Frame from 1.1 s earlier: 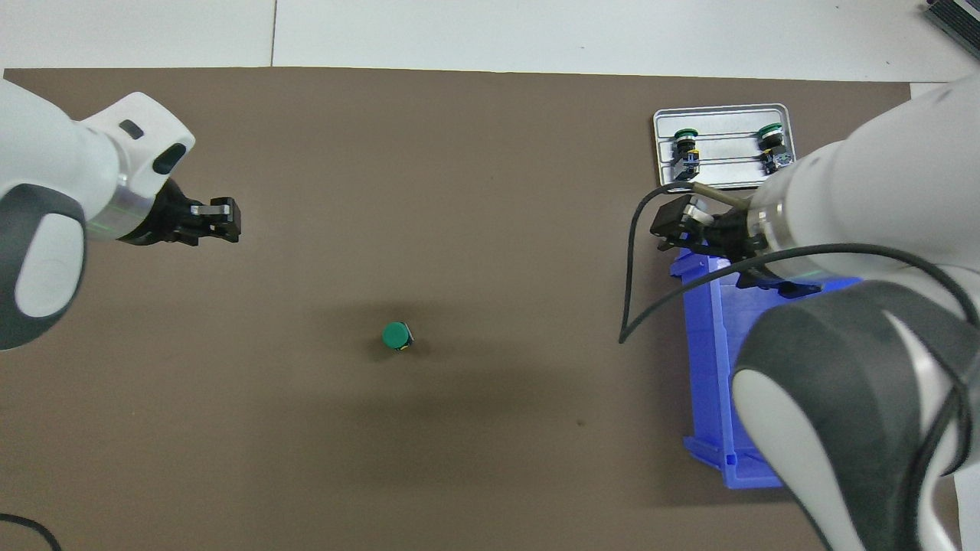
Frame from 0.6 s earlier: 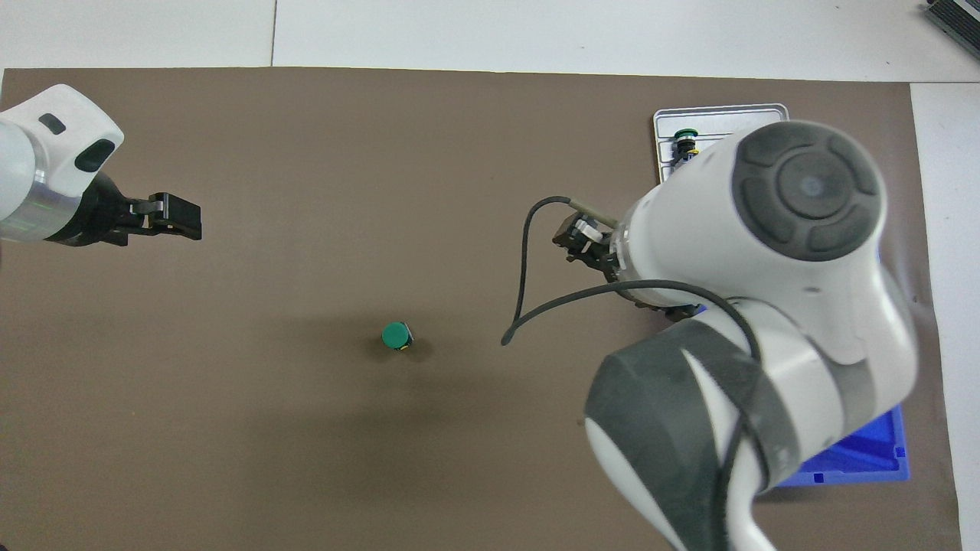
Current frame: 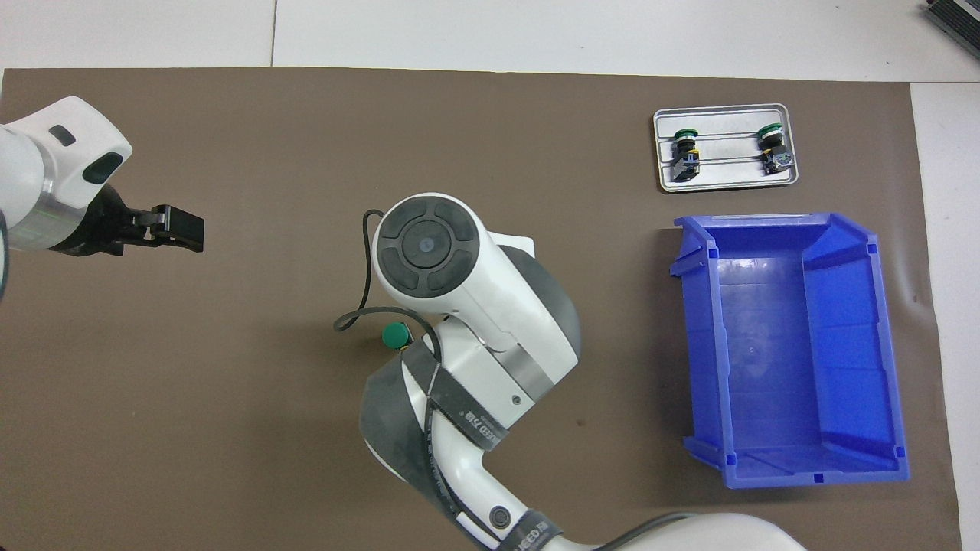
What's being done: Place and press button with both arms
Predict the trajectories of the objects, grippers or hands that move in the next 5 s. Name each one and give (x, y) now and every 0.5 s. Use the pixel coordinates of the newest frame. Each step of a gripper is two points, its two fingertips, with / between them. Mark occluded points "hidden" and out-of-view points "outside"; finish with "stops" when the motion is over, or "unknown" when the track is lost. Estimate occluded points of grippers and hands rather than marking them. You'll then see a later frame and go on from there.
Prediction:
robot's left gripper: (195, 242)/(119, 246) (184, 263)/(108, 266) stops
robot's right gripper: (467, 308)/(423, 262) (420, 330)/(382, 287) (417, 337)/(382, 297) (414, 343)/(382, 304) (410, 351)/(381, 316) (404, 350)/(382, 323) (402, 343)/(385, 321) (402, 340)/(387, 320) (424, 317)/(405, 295) (533, 305)/(507, 289) (677, 278)/(646, 268)

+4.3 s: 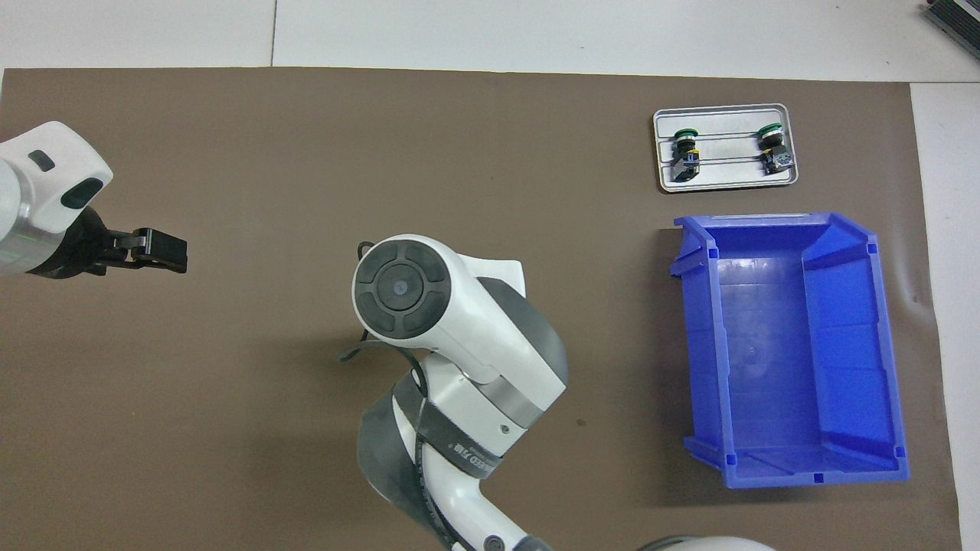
green push button: hidden hidden hidden (778, 257) (765, 258) (752, 260) stops
robot's right gripper: (488, 309)/(465, 290) (620, 286)/(591, 274) (756, 267)/(723, 264) (812, 254)/(783, 258) (782, 245)/(757, 250) (762, 253)/(739, 257) (768, 253)/(736, 258) (806, 251)/(750, 251) (862, 255)/(796, 247) (880, 234)/(802, 223) (903, 250)/(822, 238)

